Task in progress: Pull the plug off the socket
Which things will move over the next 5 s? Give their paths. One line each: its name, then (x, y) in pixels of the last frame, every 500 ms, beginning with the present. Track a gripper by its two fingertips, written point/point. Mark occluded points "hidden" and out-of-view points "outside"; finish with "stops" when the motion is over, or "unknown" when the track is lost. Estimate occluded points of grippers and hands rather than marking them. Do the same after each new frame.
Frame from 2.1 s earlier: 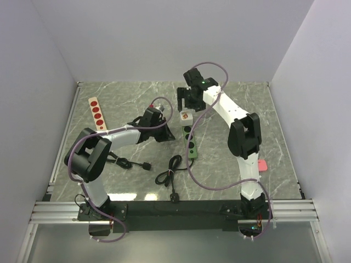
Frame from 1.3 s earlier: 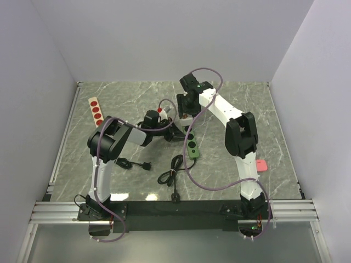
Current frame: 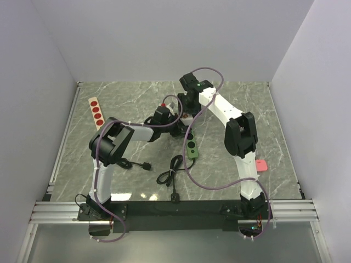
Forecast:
green power strip: (190, 138) (189, 136) (188, 138) (188, 138) (188, 138) (188, 138) (189, 139) (190, 139) (184, 139) stops
robot's right gripper: (181, 117)/(191, 117) (183, 114)/(194, 115) (180, 116)/(192, 117) (178, 115)/(191, 117) (180, 118)/(191, 118) (182, 117)/(193, 117) (183, 118)/(194, 118) (188, 115)/(199, 117) (184, 117)/(195, 120) stops

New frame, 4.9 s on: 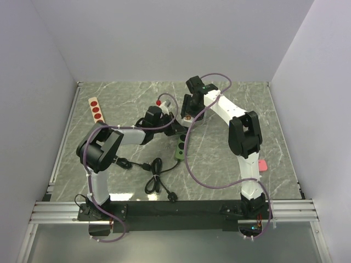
white cube plug: (188, 121) (187, 120) (188, 115) (190, 110) (191, 109) (190, 107) (189, 106) (196, 112) (220, 130) (227, 136) (227, 138)
green power strip: (183, 139) (182, 140) (183, 135) (184, 131) (185, 130) (182, 127) (180, 126) stops
robot's left gripper: (186, 130)/(186, 130) (190, 133)/(190, 133) (190, 129)/(190, 129) (187, 133)/(187, 133) (192, 127)/(192, 127) (190, 131)/(190, 131) (190, 131)/(190, 131) (183, 135)/(183, 135) (183, 121)/(183, 121) (169, 125)/(183, 124) (173, 124)/(188, 127)
robot's right gripper: (183, 118)/(194, 121) (182, 118)/(193, 120) (183, 112)/(194, 115) (185, 107)/(196, 110) (186, 106)/(197, 109) (183, 104)/(194, 107) (183, 104)/(194, 107) (184, 115)/(195, 117) (220, 130)/(230, 135) (229, 123)/(244, 132) (231, 117)/(246, 127)

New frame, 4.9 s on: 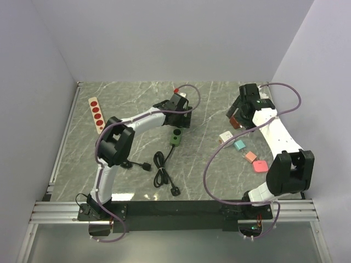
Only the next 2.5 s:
green power strip: (179, 125) (177, 125) (129, 121) (112, 124) stops
robot's left gripper: (172, 123)/(188, 125) (174, 126)/(181, 128) (119, 124)/(126, 121) (106, 127)/(114, 124) (101, 113)/(118, 105) (114, 123)/(128, 118)
robot's right gripper: (231, 118)/(246, 128) (229, 115)/(244, 125) (216, 116)/(231, 125) (207, 119)/(223, 126) (213, 113)/(230, 119) (231, 129)/(247, 136)

